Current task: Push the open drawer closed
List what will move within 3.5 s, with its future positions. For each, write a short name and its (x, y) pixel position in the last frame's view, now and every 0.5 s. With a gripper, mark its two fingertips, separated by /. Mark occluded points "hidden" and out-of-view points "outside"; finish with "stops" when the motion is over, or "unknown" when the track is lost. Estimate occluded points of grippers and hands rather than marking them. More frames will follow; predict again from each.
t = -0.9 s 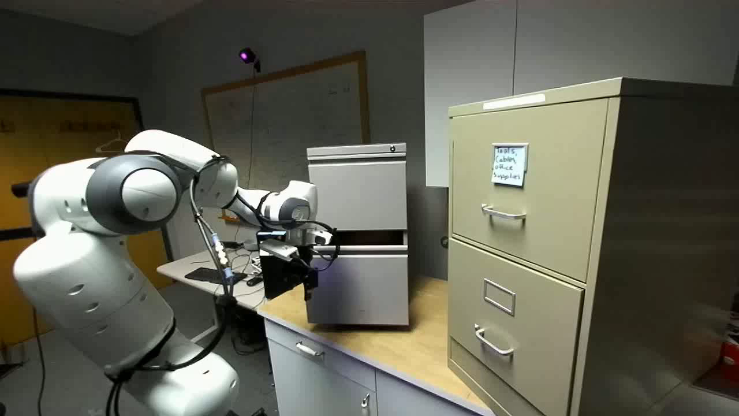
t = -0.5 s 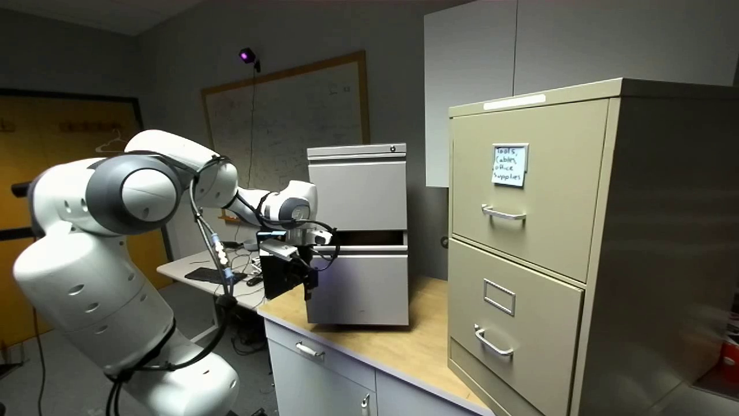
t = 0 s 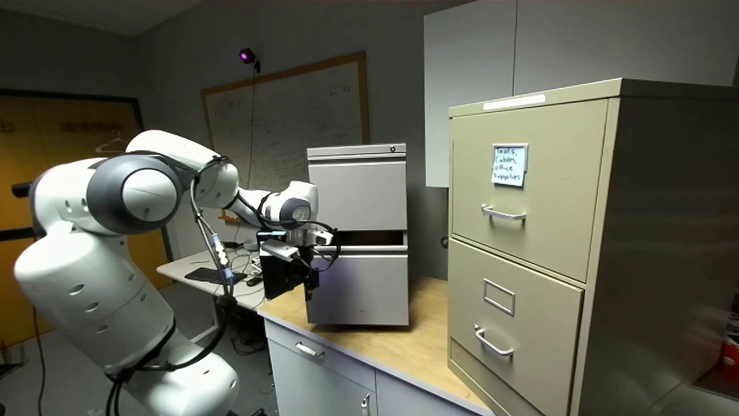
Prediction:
gripper: (309, 300)/(292, 291) (327, 298)/(313, 289) (357, 289)/(353, 284) (369, 278)/(368, 276) (372, 265)/(371, 263) (374, 254)/(373, 252) (375, 249)/(374, 247) (376, 243)/(375, 241)

